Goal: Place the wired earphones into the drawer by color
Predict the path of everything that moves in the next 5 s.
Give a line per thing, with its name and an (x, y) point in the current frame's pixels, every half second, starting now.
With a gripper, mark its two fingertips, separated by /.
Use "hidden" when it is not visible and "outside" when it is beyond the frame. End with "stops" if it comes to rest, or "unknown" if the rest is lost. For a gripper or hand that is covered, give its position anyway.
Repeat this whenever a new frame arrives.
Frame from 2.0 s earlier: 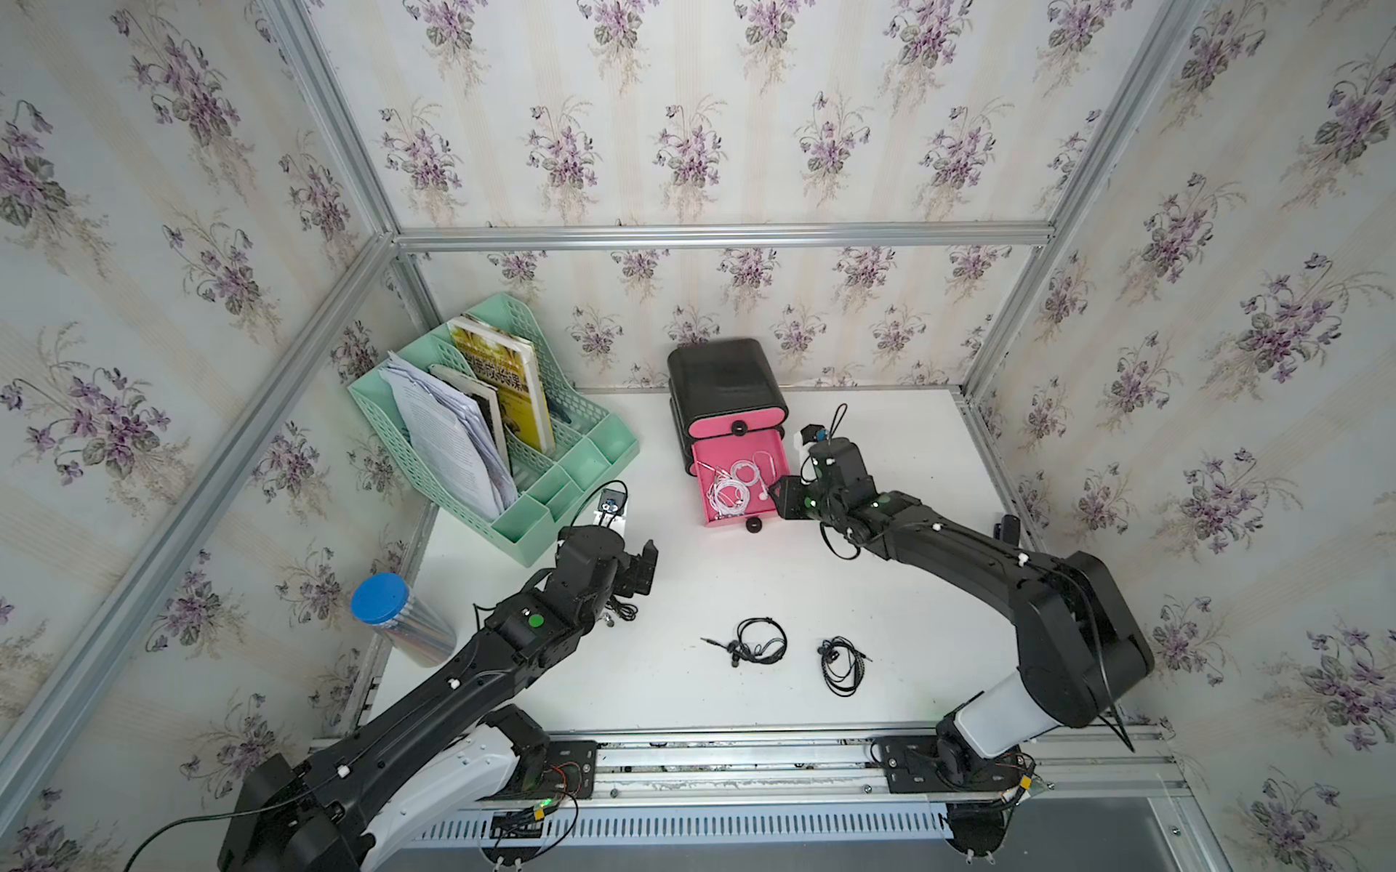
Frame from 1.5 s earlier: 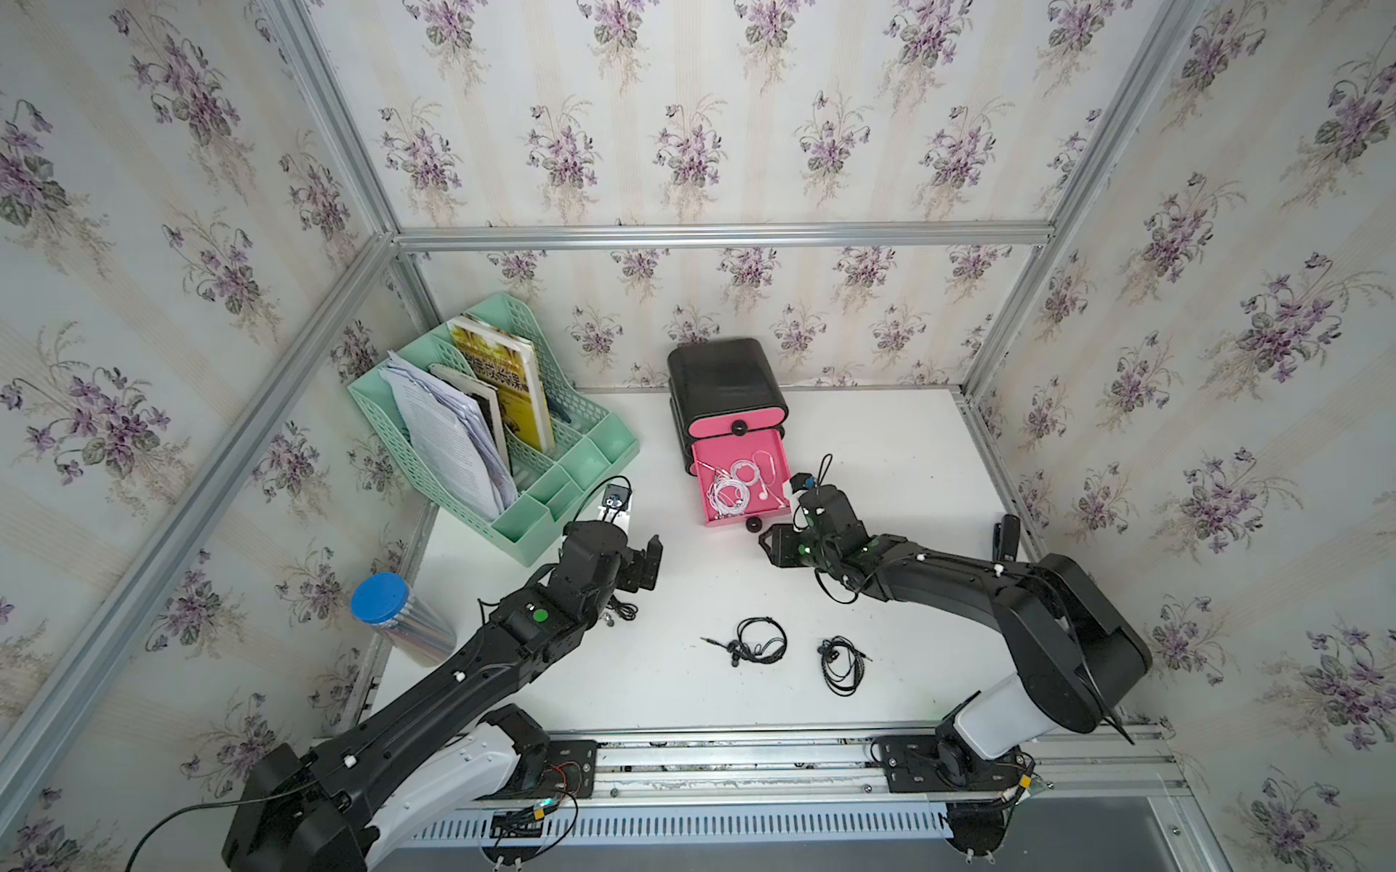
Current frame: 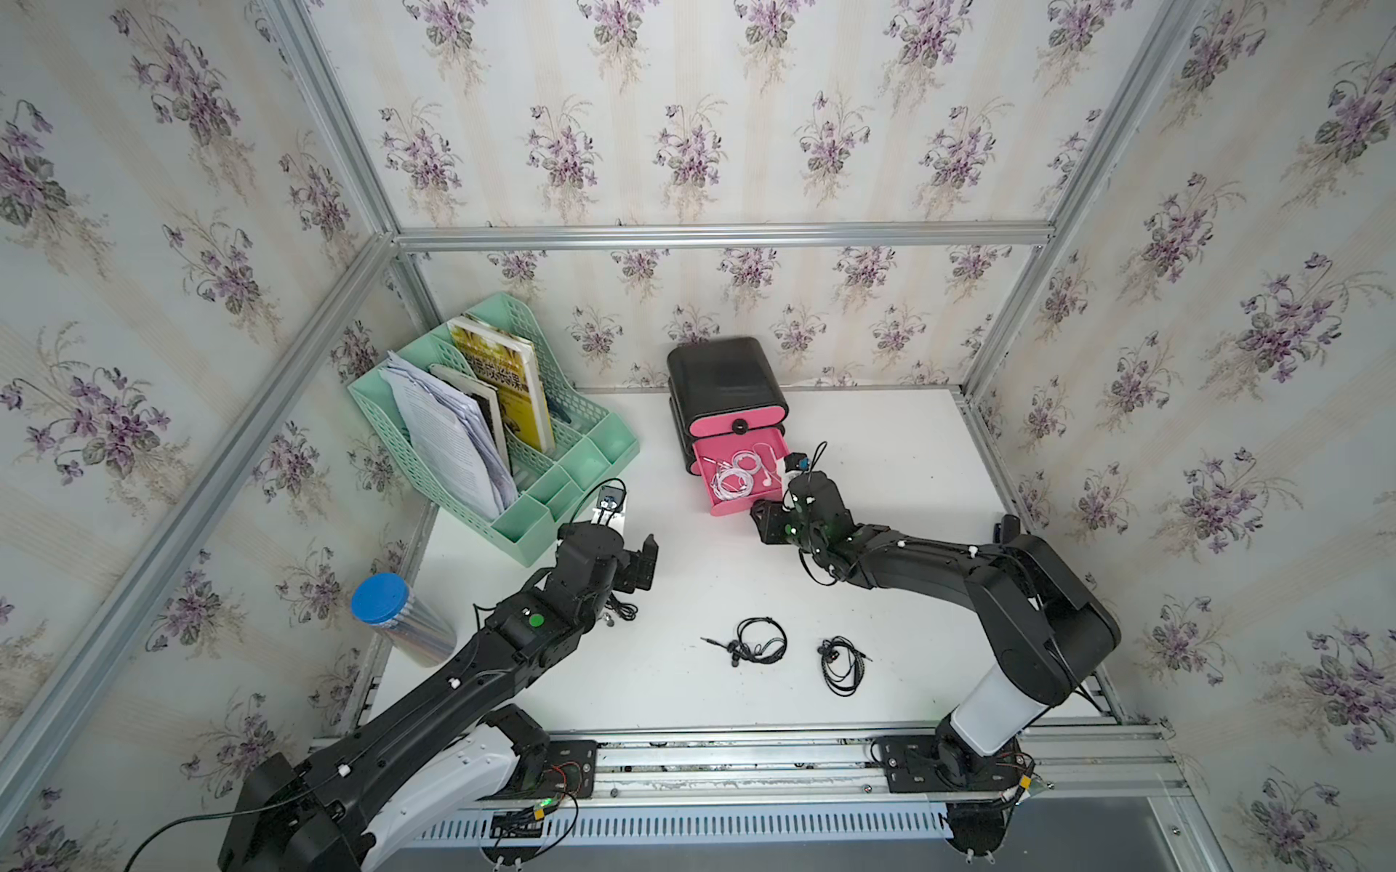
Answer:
pink middle drawer: (742, 469) (736, 449) (732, 431) (730, 420) stops
coiled white earphones: (735, 477) (731, 456) (725, 440) (722, 432) hidden hidden hidden hidden hidden hidden hidden
robot's right gripper: (751, 511)/(765, 512) (747, 487)/(761, 487) (739, 466)/(753, 466) (734, 451)/(747, 452) (729, 436)/(747, 437) (754, 452)/(774, 456) (744, 466)/(760, 473) (735, 463)/(749, 471) (732, 458)/(742, 465) (735, 460)/(743, 467) (747, 481)/(756, 487)

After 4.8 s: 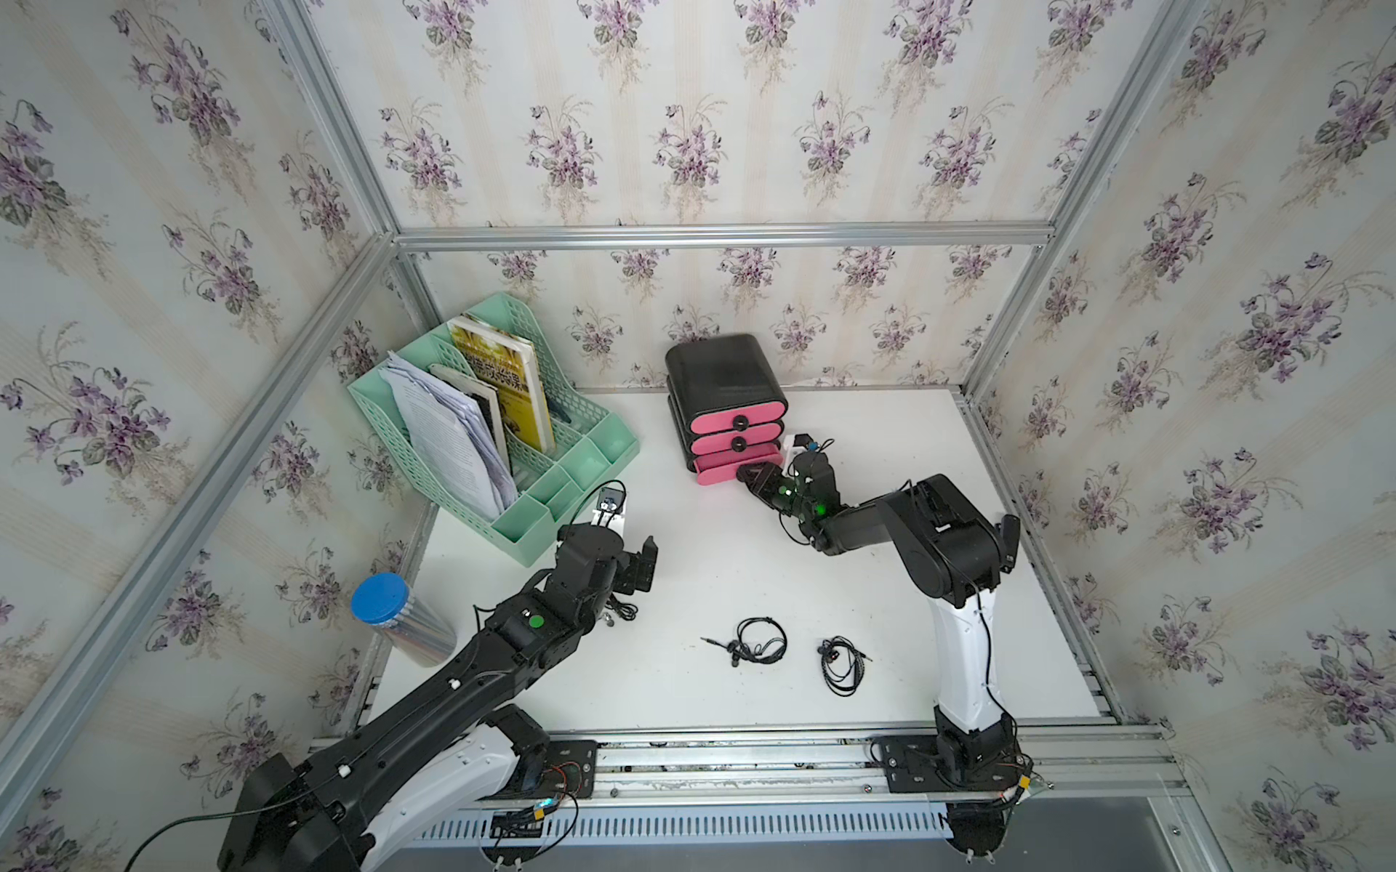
pink bottom drawer: (733, 445) (742, 468) (746, 482) stops
small black earphone bundle: (611, 610) (611, 610) (611, 610) (611, 610) (611, 610) (611, 610) (611, 610) (611, 610) (611, 610) (609, 609) (619, 582)
robot's left gripper: (593, 526)/(650, 540) (592, 526)/(650, 539) (592, 526)/(650, 539) (591, 525)/(649, 538) (568, 562)/(628, 560) (557, 609)/(614, 589) (570, 602)/(621, 585) (582, 600)/(615, 587) (593, 597)/(611, 590) (600, 589)/(604, 588) (611, 558)/(614, 556)
robot's right gripper: (741, 469)/(749, 475) (755, 494)/(764, 500) (762, 510)/(770, 516) (761, 514)/(772, 521) (776, 501)/(800, 505) (795, 517)/(842, 515) stops

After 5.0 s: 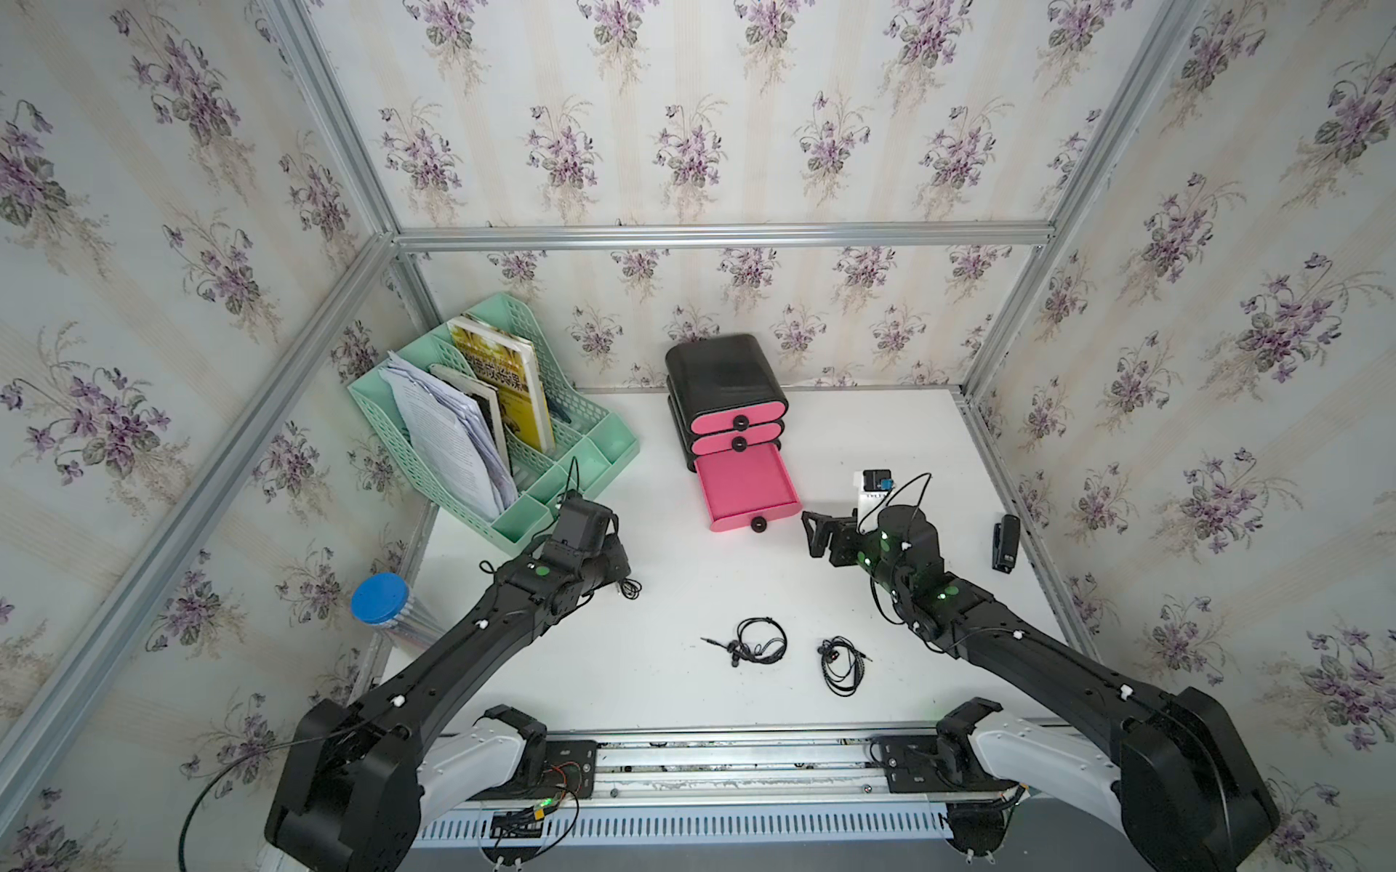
small black earphone bundle: (619, 582) (654, 538) (692, 511) (726, 486) (740, 480) (740, 489) stops
robot's left gripper: (611, 558)/(614, 556) (647, 508)/(651, 507) (679, 482)/(682, 480) (713, 467)/(716, 465) (726, 463)/(728, 461) (724, 473)/(735, 465) (712, 468)/(736, 453) (638, 495)/(693, 483) (610, 526)/(667, 538) (603, 531)/(660, 547) (601, 532)/(659, 547)
robot's right gripper: (804, 515)/(852, 512) (813, 513)/(863, 512) (829, 510)/(880, 513) (832, 508)/(883, 512) (835, 506)/(886, 512) (836, 505)/(888, 511) (830, 508)/(881, 511) (804, 518)/(849, 516) (792, 553)/(827, 555) (795, 646)/(832, 650) (810, 659)/(836, 664)

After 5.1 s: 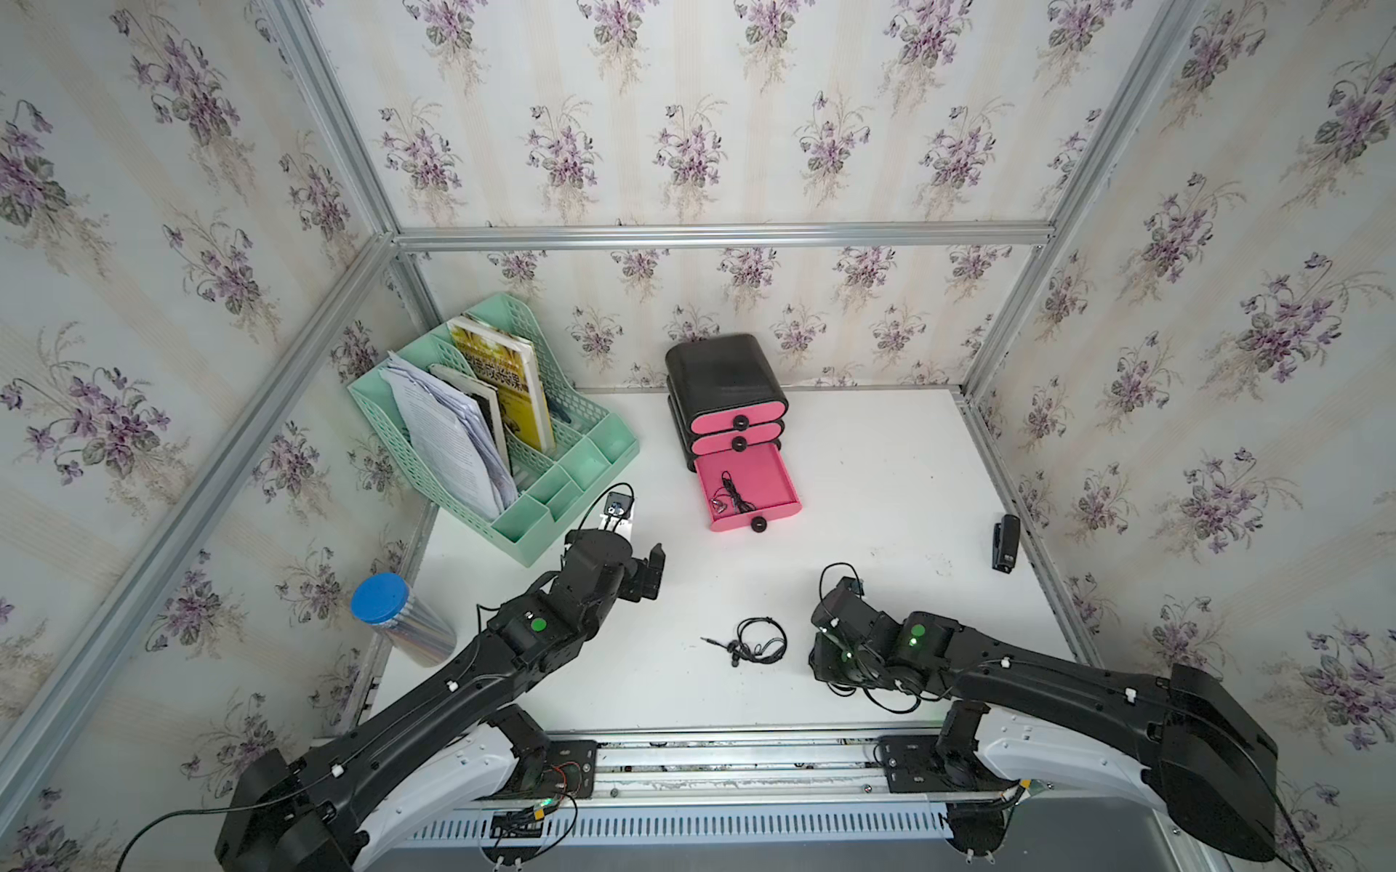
black earphones in oval coil: (842, 665) (842, 665) (837, 652) (835, 596) (842, 547) (833, 506) (798, 469) (779, 471) (760, 476) (750, 479) (745, 483)
robot's left gripper: (602, 532)/(659, 547) (601, 533)/(658, 548) (601, 533)/(658, 548) (602, 535)/(659, 551) (599, 538)/(656, 552) (613, 531)/(669, 549) (619, 531)/(672, 555) (619, 531)/(672, 555) (616, 534)/(669, 558) (615, 529)/(669, 553) (631, 524)/(686, 546)
robot's right gripper: (811, 660)/(836, 664) (819, 664)/(828, 666) (822, 654)/(825, 655) (813, 589)/(817, 589) (833, 539)/(835, 539) (817, 502)/(820, 503) (782, 467)/(784, 467) (756, 470)/(758, 470) (742, 474)/(745, 475) (741, 477)/(744, 478) (733, 475)/(758, 478)

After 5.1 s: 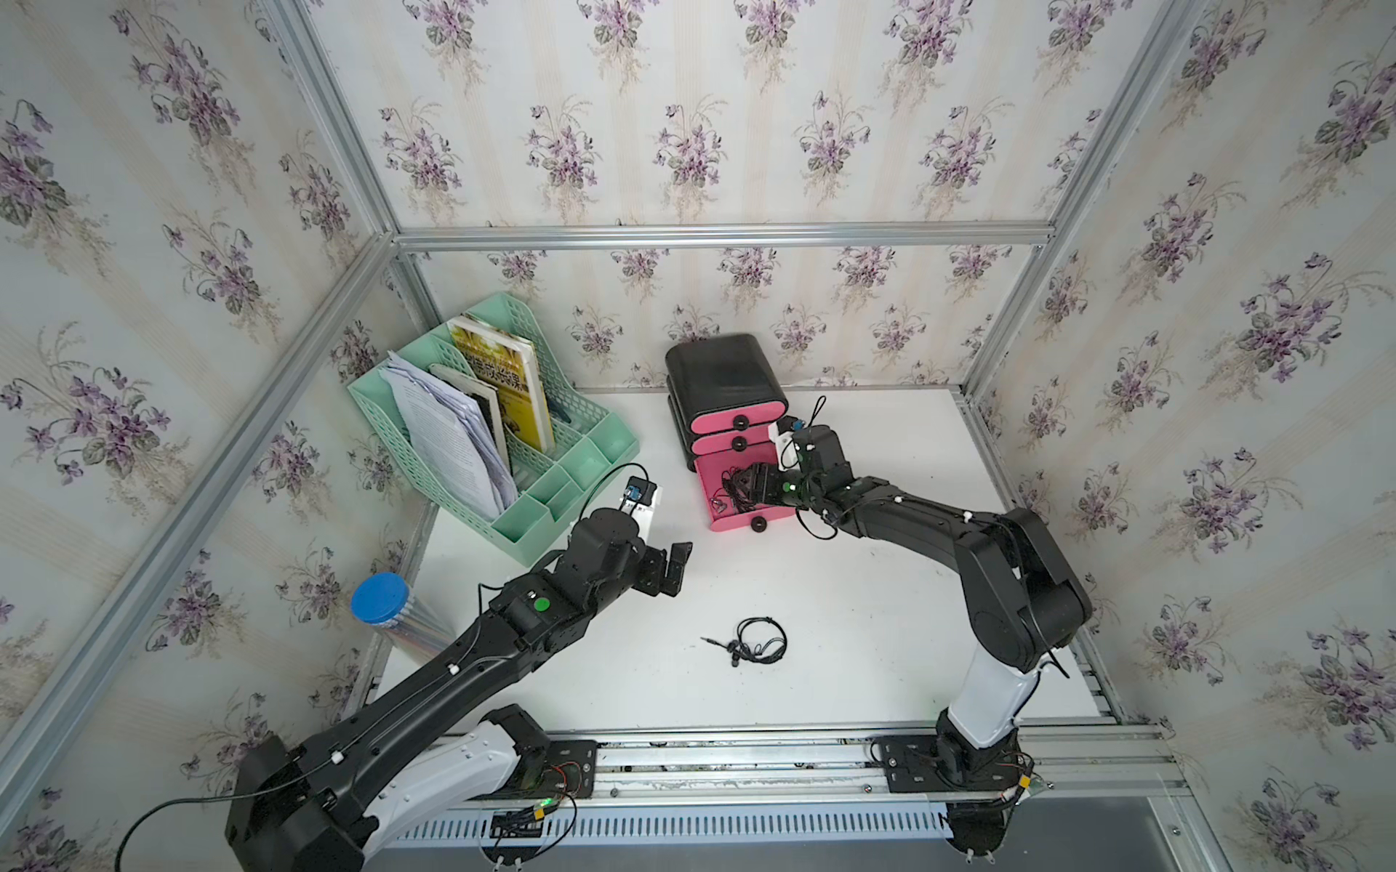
black earphones in round coil: (753, 641) (753, 641) (753, 641) (753, 641) (753, 641) (753, 641) (752, 642) (749, 648) (742, 644) (737, 622) (737, 604)
robot's left gripper: (636, 527)/(690, 546) (653, 552)/(707, 561) (690, 541)/(745, 560) (705, 562)/(751, 590) (729, 595)/(770, 628) (729, 614)/(765, 644) (731, 627)/(755, 645) (733, 633)/(739, 637) (732, 623)/(733, 624) (727, 598)/(729, 599) (738, 557)/(740, 558)
robot's right gripper: (735, 480)/(760, 483) (740, 498)/(765, 498) (746, 493)/(773, 492) (779, 498)/(811, 500) (800, 513)/(832, 516) (803, 520)/(835, 524) (805, 526)/(837, 528) (807, 527)/(839, 529) (808, 531)/(839, 532) (813, 528)/(846, 531) (815, 522)/(848, 525)

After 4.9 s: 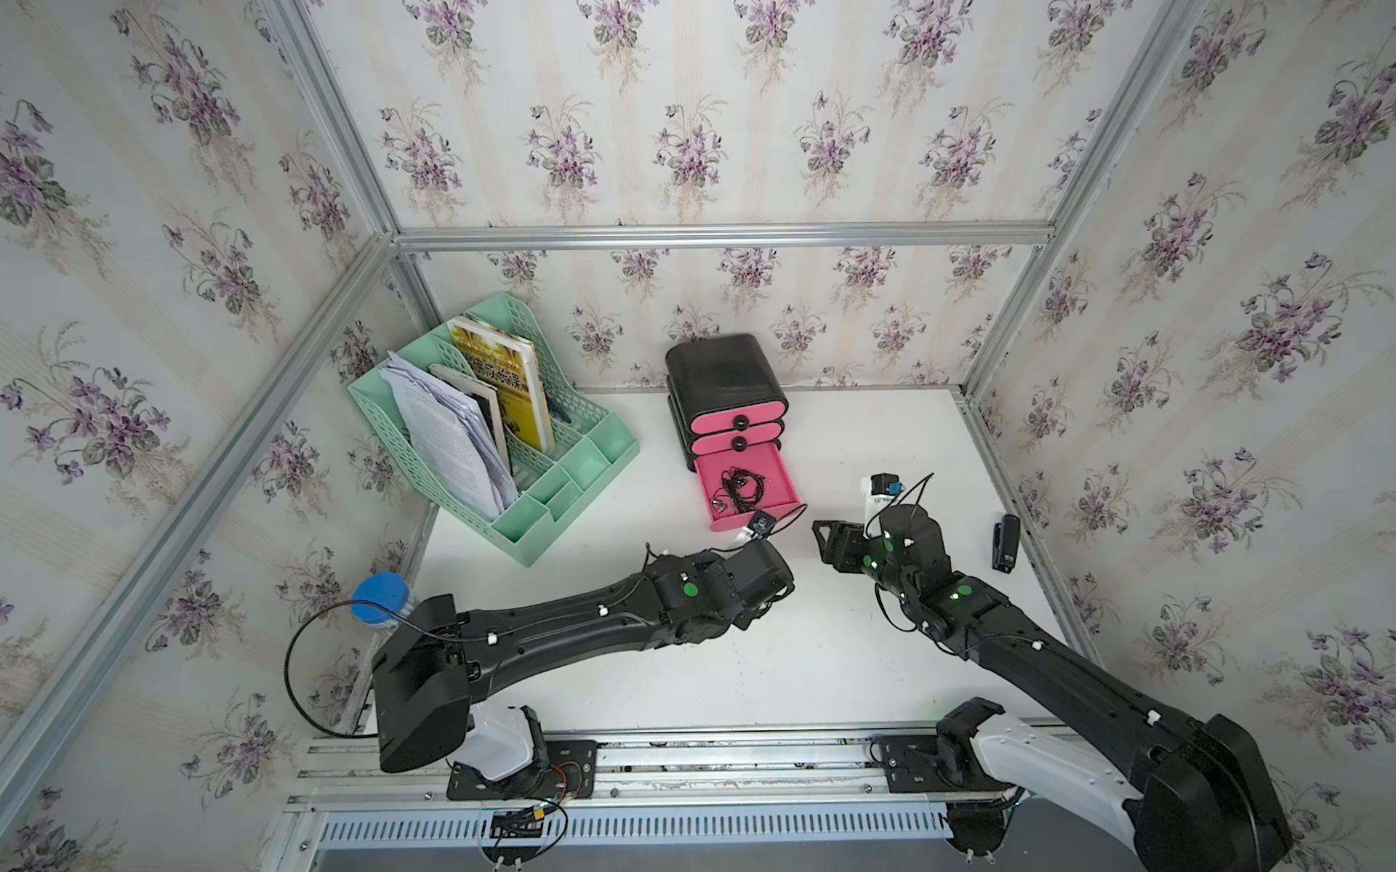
black earphones in round coil: (737, 604) hidden hidden hidden hidden (748, 490) (746, 490) (746, 490) (746, 489) (743, 480) (738, 467)
robot's left gripper: (734, 572)/(736, 573) (739, 492)/(740, 493) (736, 459)/(737, 460) (741, 466)/(742, 467) (739, 470)/(746, 473) (720, 460)/(751, 470) (646, 500)/(700, 516) (603, 538)/(660, 554) stops
robot's right gripper: (815, 525)/(847, 528) (817, 517)/(851, 517) (818, 524)/(853, 522) (817, 525)/(852, 523) (812, 523)/(846, 521) (797, 522)/(829, 520) (771, 532)/(799, 532) (755, 528)/(778, 530) (753, 525)/(767, 526) (750, 514)/(763, 515) (742, 497)/(755, 500)

